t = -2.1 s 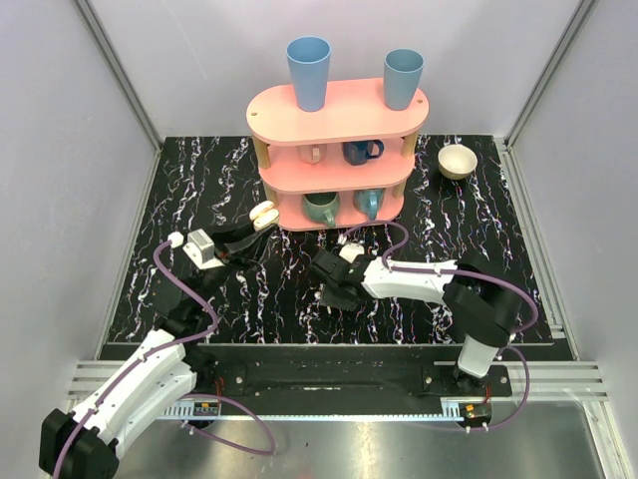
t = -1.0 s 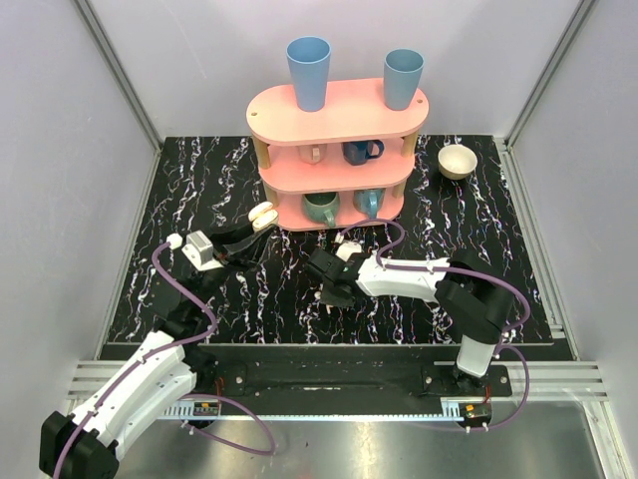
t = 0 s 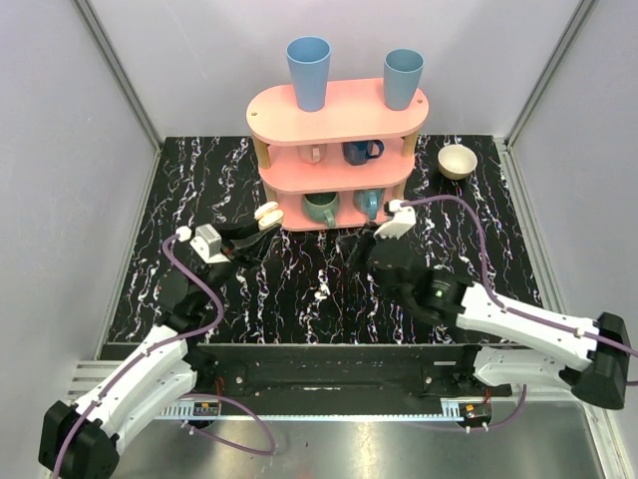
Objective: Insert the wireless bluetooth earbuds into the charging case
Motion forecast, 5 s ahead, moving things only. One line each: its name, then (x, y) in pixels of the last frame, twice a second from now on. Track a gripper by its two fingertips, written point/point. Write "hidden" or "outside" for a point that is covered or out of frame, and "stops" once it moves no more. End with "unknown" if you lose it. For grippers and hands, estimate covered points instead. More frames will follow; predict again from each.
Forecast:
beige charging case: (268, 214) (276, 208) (281, 209) (283, 210) (282, 210) (282, 210) (281, 210) (278, 212) stops
beige earbud: hidden hidden (301, 200) (281, 211) (278, 212) (278, 212) hidden hidden hidden hidden hidden
left gripper: (265, 219)/(280, 225) (272, 214)/(287, 220) (276, 214)/(291, 221) (278, 216)/(292, 224) stops
right gripper: (339, 241)/(344, 242) (327, 202)/(331, 199) (298, 204)/(303, 198) (281, 213)/(286, 207) (278, 214)/(283, 208) (278, 214)/(283, 208) (276, 215)/(281, 209) (274, 216)/(280, 210) (272, 218)/(278, 212) (272, 219)/(279, 213) (275, 220)/(286, 208)

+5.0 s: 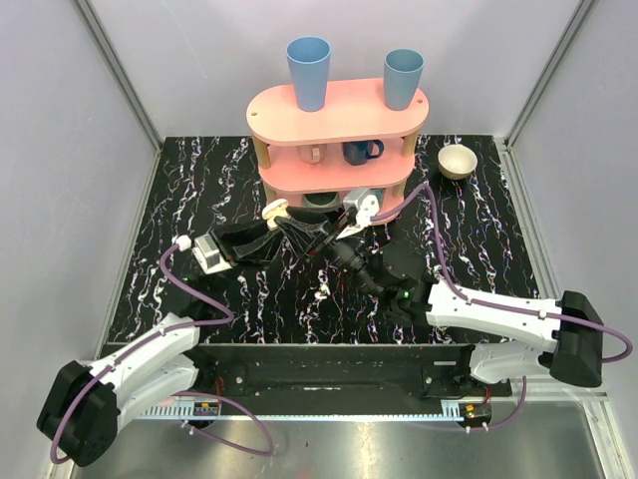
beige charging case: (276, 213) (287, 227) (298, 244) (303, 246) (305, 243) (290, 220) (285, 247) (289, 263) (287, 273) (281, 274) (278, 274)
left gripper: (274, 219)/(284, 231) (284, 231)/(297, 241) (295, 244)/(308, 256) (301, 243)/(312, 257) (303, 237)/(314, 252) (286, 220)/(297, 229) (281, 244)/(289, 255) (286, 259)/(294, 268) (285, 267)/(293, 277) (280, 266)/(288, 277) (273, 255)/(271, 270)
right gripper: (275, 221)/(286, 209) (286, 189)/(303, 179) (291, 199)/(311, 217) (295, 212)/(315, 241) (301, 221)/(320, 248) (343, 215)/(355, 246) (356, 224)/(366, 254) (356, 225)/(365, 254) (355, 228)/(361, 255) (359, 225)/(366, 255) (374, 226)/(376, 255)

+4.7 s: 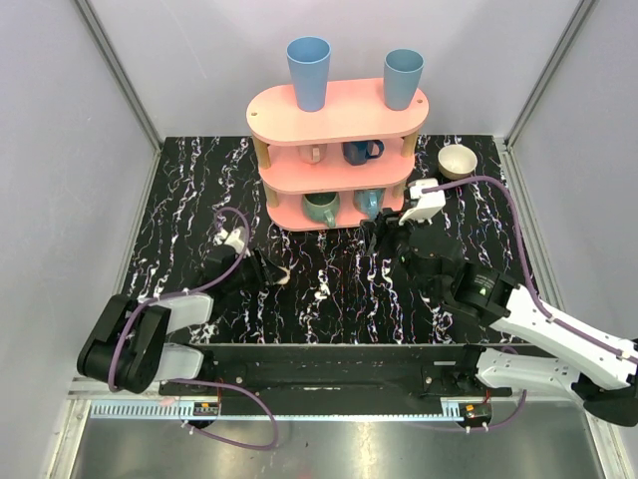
white charging case: hidden hidden (431, 292) (431, 292) (431, 292) (430, 292) (428, 290) (426, 288) (408, 285) (375, 282) (369, 282)
left gripper: (278, 265)/(286, 276) (271, 251)/(263, 267) (273, 237)/(257, 261) stops
right gripper: (361, 224)/(369, 254) (380, 228)/(380, 255) (430, 231)/(428, 254) (423, 263)/(443, 286) (420, 265)/(443, 302) (419, 264)/(441, 301) (418, 267)/(439, 299) (417, 269)/(437, 296) (401, 270)/(418, 289) (367, 274)/(383, 280) (359, 279)/(377, 281)

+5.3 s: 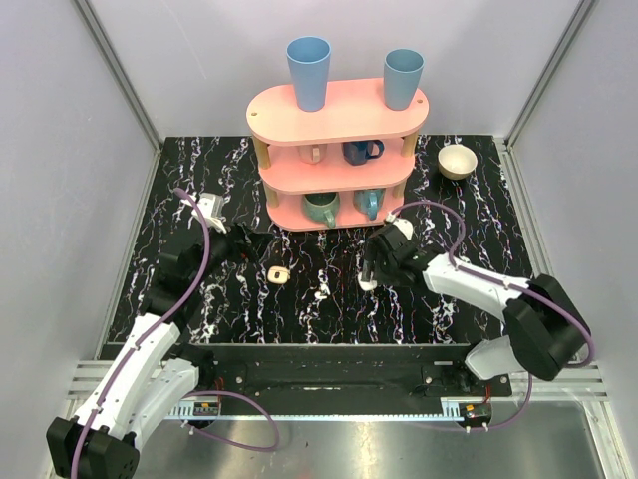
white charging case: (368, 281) (368, 281) (368, 281) hidden hidden (343, 253) (330, 267) (333, 255) hidden hidden hidden
left gripper: (275, 237)/(258, 261) (275, 237)/(258, 261) (276, 237)/(259, 262) (278, 237)/(260, 264) (286, 240)/(263, 269) (301, 248)/(271, 269) (319, 255)/(288, 267) (330, 256)/(325, 268) (332, 255)/(329, 267) (334, 253)/(331, 265) (336, 252)/(334, 264)
right gripper: (363, 276)/(378, 282) (360, 276)/(378, 282) (361, 285)/(377, 284) (363, 286)/(377, 284) (356, 276)/(369, 269) (340, 262)/(351, 249) (328, 276)/(337, 262) (332, 264)/(339, 251) stops

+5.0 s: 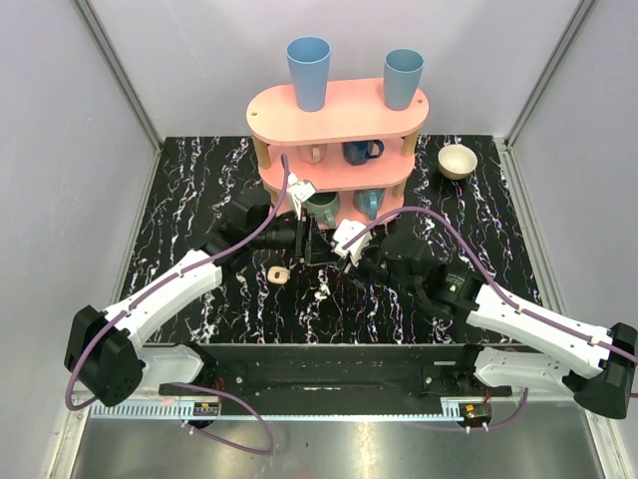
white charging case: hidden hidden (325, 242) (314, 244) (305, 247) (305, 252) (304, 257) (303, 257) (301, 258) (293, 259) (284, 265)
left gripper: (336, 251)/(334, 263) (335, 247)/(337, 260) (321, 238)/(327, 251) (310, 241)/(318, 253) (301, 245)/(311, 256) (301, 250)/(310, 261) (300, 254)/(308, 266) (299, 254)/(307, 266) (297, 255)/(305, 267) (289, 260)/(301, 271) (279, 262)/(291, 275)
right gripper: (337, 263)/(343, 250) (337, 266)/(346, 250) (341, 262)/(362, 280) (330, 254)/(354, 280) (321, 248)/(345, 279) (313, 254)/(338, 282) (305, 260)/(330, 284) (303, 261)/(329, 285) (302, 260)/(329, 285) (304, 249)/(335, 277) (328, 235)/(352, 263)

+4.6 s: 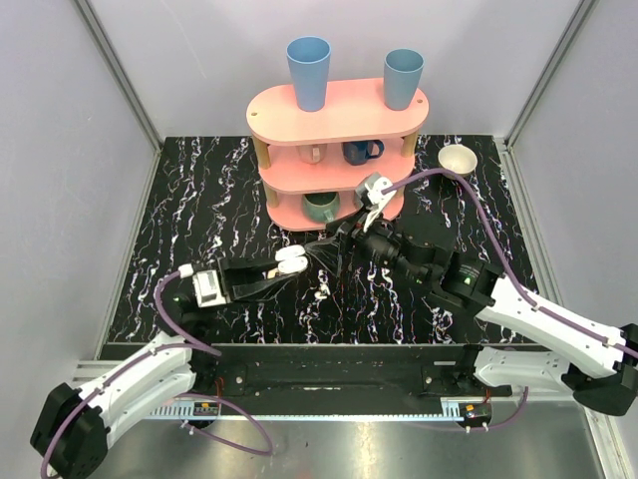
left gripper: (287, 261)/(300, 272) (276, 262)/(288, 275) (285, 260)/(298, 271) (285, 258)/(298, 270) (286, 260)/(298, 272) (287, 263)/(300, 276) (287, 264)/(300, 277) (285, 263)/(299, 275) (278, 263)/(292, 274) stops
right gripper: (305, 246)/(337, 274) (337, 232)/(357, 260) (305, 268)/(319, 250) (301, 269)/(312, 247) (298, 265)/(307, 245) (296, 260)/(306, 239) (299, 257)/(310, 231) (308, 248)/(323, 222) (329, 236)/(341, 243) (328, 258)/(338, 267) (320, 275)/(331, 282)

